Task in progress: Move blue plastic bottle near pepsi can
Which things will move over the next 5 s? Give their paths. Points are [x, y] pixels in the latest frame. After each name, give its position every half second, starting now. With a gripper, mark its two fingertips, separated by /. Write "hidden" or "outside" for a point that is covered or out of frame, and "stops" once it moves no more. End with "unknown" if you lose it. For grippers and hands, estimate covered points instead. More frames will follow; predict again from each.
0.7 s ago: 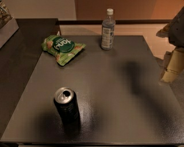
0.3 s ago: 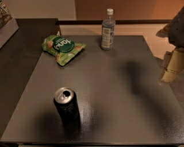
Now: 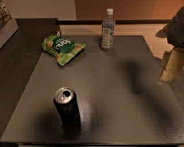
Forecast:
robot gripper: [162, 83]/[156, 35] [148, 76]/[150, 35] [136, 66]/[141, 33] [125, 55]/[132, 31] [117, 45]/[123, 27] [110, 39]/[116, 24] [107, 38]/[113, 23] [104, 37]/[110, 24] [105, 35]/[108, 29] [106, 36]/[108, 29] [107, 38]/[109, 31]

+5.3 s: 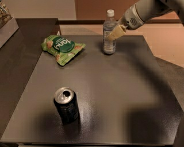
clear plastic water bottle: [110, 34] [112, 40] [113, 42] [111, 44] [106, 47] [102, 52] [99, 60] [96, 69] [92, 75] [90, 78] [87, 80]
robot gripper: [107, 39]/[110, 32] [110, 46]/[112, 37] [110, 49]/[112, 40] [108, 50]/[110, 41] [105, 54]/[106, 44] [102, 59]/[102, 49] [100, 68]/[99, 56] [98, 77]/[96, 64] [95, 84]/[92, 70] [93, 87]/[89, 72] [91, 89]/[86, 74]

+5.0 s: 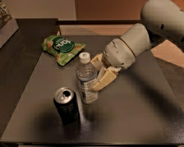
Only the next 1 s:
robot gripper: [91, 89]/[86, 74] [91, 91]/[84, 71] [96, 97]/[81, 63]

